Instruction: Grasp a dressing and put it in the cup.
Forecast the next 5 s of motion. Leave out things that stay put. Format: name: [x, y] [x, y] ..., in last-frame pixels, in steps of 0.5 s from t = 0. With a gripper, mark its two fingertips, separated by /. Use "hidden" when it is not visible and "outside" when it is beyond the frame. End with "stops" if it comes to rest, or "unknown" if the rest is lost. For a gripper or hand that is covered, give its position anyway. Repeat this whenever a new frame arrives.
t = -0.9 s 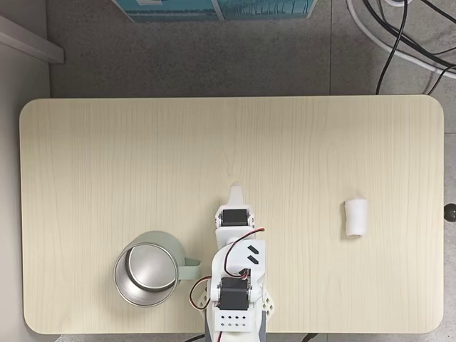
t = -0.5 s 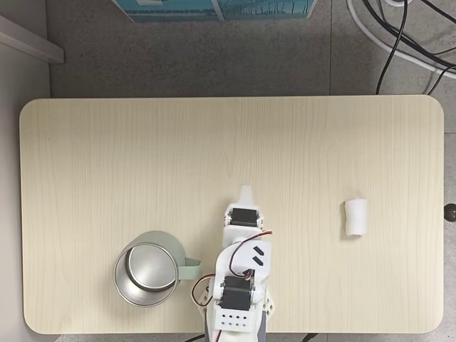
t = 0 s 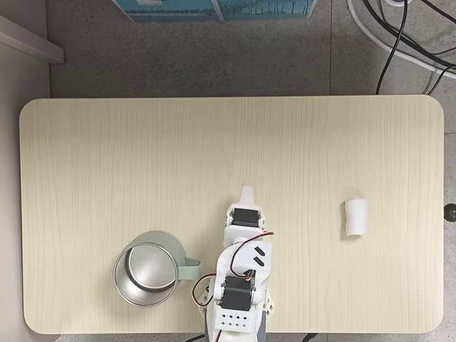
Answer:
white rolled dressing: [356, 217] [356, 217] [356, 217] [356, 217] [356, 217] [356, 217] hidden hidden [316, 157] [218, 201] [145, 240]
white robot gripper: [247, 183]/[247, 186] [263, 203]/[257, 204] [323, 214]/[315, 213] [364, 223]/[345, 217] [372, 229]/[342, 226] [370, 222]/[340, 214] [368, 220]/[344, 214] [366, 218]/[348, 215] [330, 173]/[313, 165] [227, 203]/[209, 203] [154, 239]/[136, 244]

